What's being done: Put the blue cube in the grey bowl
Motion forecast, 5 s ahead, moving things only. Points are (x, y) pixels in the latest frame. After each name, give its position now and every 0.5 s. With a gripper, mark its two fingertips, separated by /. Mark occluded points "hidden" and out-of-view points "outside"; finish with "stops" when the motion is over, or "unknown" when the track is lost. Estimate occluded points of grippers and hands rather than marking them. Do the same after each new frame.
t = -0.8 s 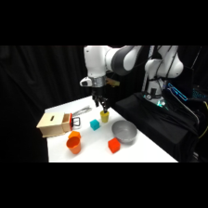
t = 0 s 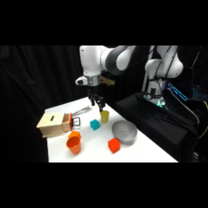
blue cube: (95, 125) (95, 125) (95, 125) (95, 125) (95, 125) (95, 125) (95, 125) (95, 121) (95, 116) (102, 116) (113, 118)
black robot gripper: (93, 105)/(101, 111) (89, 108)/(96, 114) (88, 112)/(95, 118) (89, 116)/(95, 123) (90, 119)/(96, 125) (91, 120)/(97, 126) (92, 121)/(97, 127) (92, 118)/(98, 123) (92, 113)/(98, 118) (99, 113)/(105, 118) (109, 115)/(117, 120)

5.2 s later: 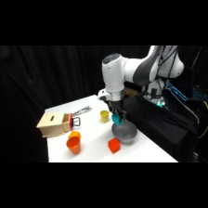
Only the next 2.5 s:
blue cube: (118, 119) (123, 123) (125, 126) (125, 129) (126, 132) (126, 133)
black robot gripper: (114, 116)/(122, 121) (120, 120)/(128, 124) (121, 123)/(129, 128) (121, 123)/(130, 128) (120, 119)/(132, 125) (120, 118)/(133, 124)

